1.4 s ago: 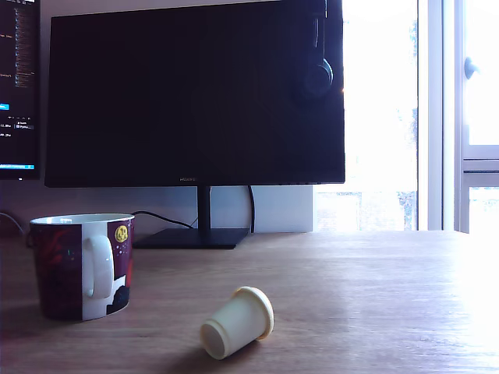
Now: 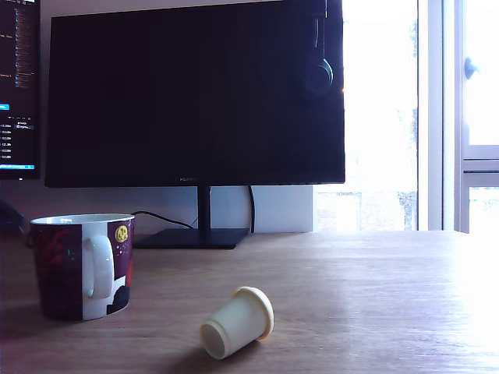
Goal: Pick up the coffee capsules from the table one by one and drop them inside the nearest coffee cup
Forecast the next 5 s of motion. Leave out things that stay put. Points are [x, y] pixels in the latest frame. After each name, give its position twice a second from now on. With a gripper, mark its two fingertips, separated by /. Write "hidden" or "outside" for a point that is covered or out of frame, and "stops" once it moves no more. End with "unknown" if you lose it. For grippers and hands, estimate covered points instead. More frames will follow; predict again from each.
cream coffee capsule: [238, 323] [238, 323] [238, 323] [238, 323] [238, 323] [238, 323] [238, 323] [238, 323] [238, 323] [247, 326] [257, 329]
gripper: [12, 227]/[12, 226] [28, 234]/[28, 234] [24, 286]/[24, 286] [68, 251]/[72, 247] [118, 276]/[149, 273] [126, 326]/[170, 331] [171, 314]/[223, 316] [202, 318]/[259, 321] [208, 327]/[267, 332] [230, 342]/[258, 344] [243, 340]/[271, 343]

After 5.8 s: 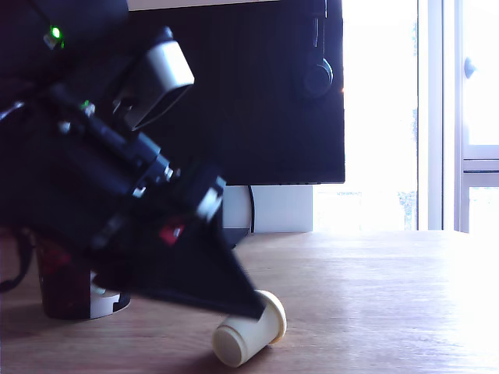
cream coffee capsule: [249, 328] [241, 325] [236, 322] [237, 309] [233, 243] [229, 177] [172, 171] [116, 165] [70, 162] [68, 168] [78, 190]
gripper: [229, 310]/[259, 313] [208, 336]/[257, 346] [216, 340]/[240, 346] [220, 342]/[241, 350] [246, 249]/[264, 251] [208, 196]/[224, 194] [127, 172]/[140, 170] [55, 175]/[72, 174] [52, 175]/[69, 174] [52, 175]/[69, 174] [63, 201]/[80, 200]

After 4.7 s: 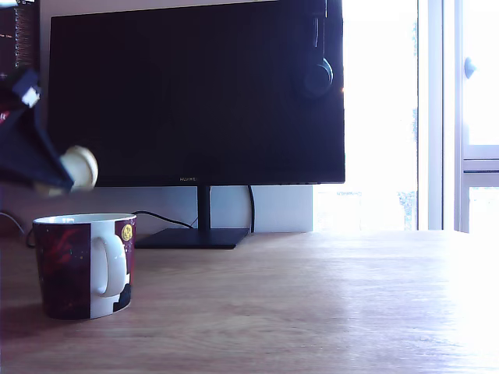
cream coffee capsule: [68, 171] [82, 199] [83, 211] hidden hidden hidden hidden hidden hidden hidden hidden
gripper: [48, 190]/[65, 188] [61, 221]/[78, 221] [64, 223]/[81, 223] [66, 223]/[93, 221] [57, 220]/[111, 214] [84, 139]/[105, 133] [80, 91]/[80, 91] [29, 132]/[29, 132] outside outside outside

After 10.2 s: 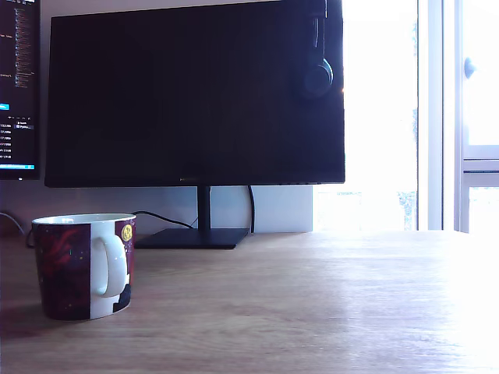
cream coffee capsule: hidden [22, 166] [54, 164] [84, 167] [90, 190] [90, 192] [93, 198] hidden hidden hidden hidden
black coffee capsule: hidden [22, 166] [54, 164] [84, 167] [90, 190] [90, 192] [93, 198] hidden hidden hidden hidden
gripper: outside [21, 175]/[39, 166] [45, 199]/[62, 191] [73, 200]/[90, 194] [79, 207]/[96, 202] [79, 207]/[96, 202] [78, 208]/[109, 196] [77, 205]/[123, 189] [117, 152]/[130, 148] [83, 133]/[83, 133] [7, 140]/[7, 140]

